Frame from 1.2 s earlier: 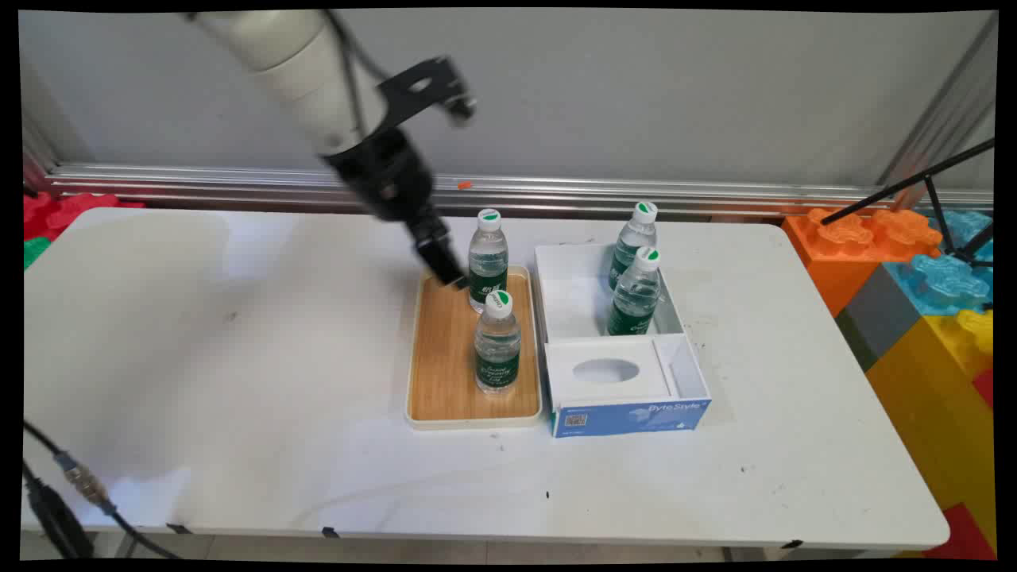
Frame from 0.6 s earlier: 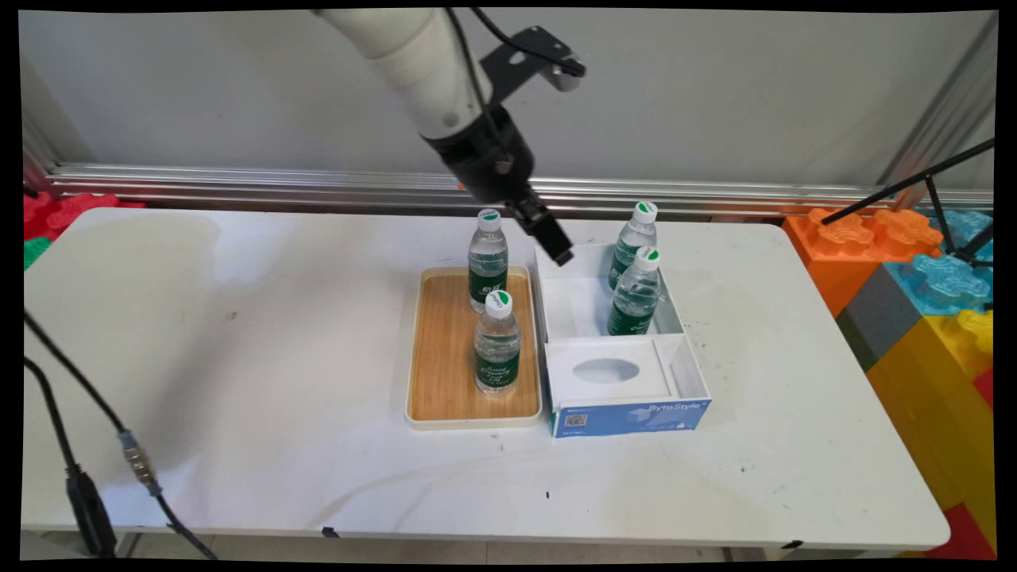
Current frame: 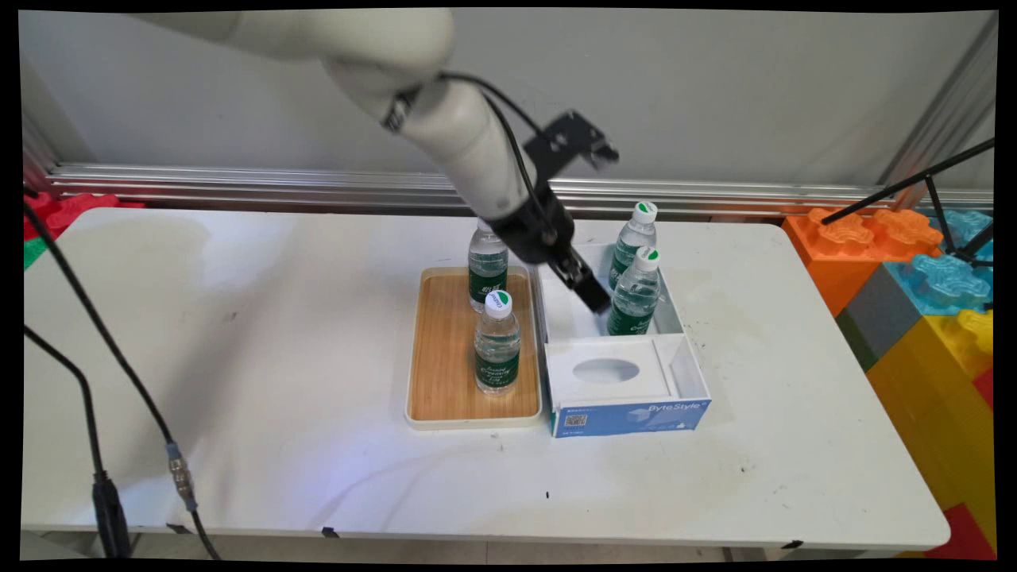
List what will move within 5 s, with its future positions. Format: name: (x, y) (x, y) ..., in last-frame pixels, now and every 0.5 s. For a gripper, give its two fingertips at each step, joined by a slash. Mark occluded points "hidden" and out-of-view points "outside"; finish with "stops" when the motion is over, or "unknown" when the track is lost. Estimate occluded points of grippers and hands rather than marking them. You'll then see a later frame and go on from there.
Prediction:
water bottle with green label: (634, 299) (634, 299) (634, 299) (634, 299) (635, 297) (633, 289) (597, 253) (552, 209) (507, 165) (440, 179) (383, 194)
black robot gripper: (604, 310)/(588, 272) (621, 328)/(606, 287) (636, 336)/(623, 293) (646, 331)/(634, 290) (650, 325)/(640, 293) (649, 314)/(639, 284) (613, 276)/(603, 246) (569, 233)/(558, 202) (524, 189)/(513, 157) (455, 201)/(447, 167) (394, 214)/(390, 178)

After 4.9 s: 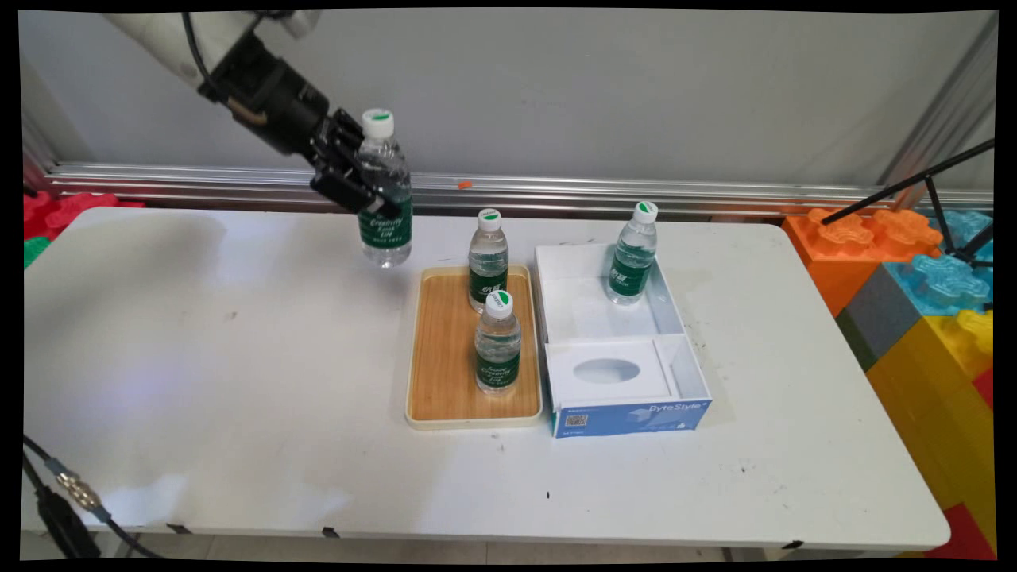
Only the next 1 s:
water bottle with green label: (383, 191) (386, 214) (400, 229)
black robot gripper: (394, 211)/(389, 175) (393, 233)/(392, 198) (402, 248)/(404, 213)

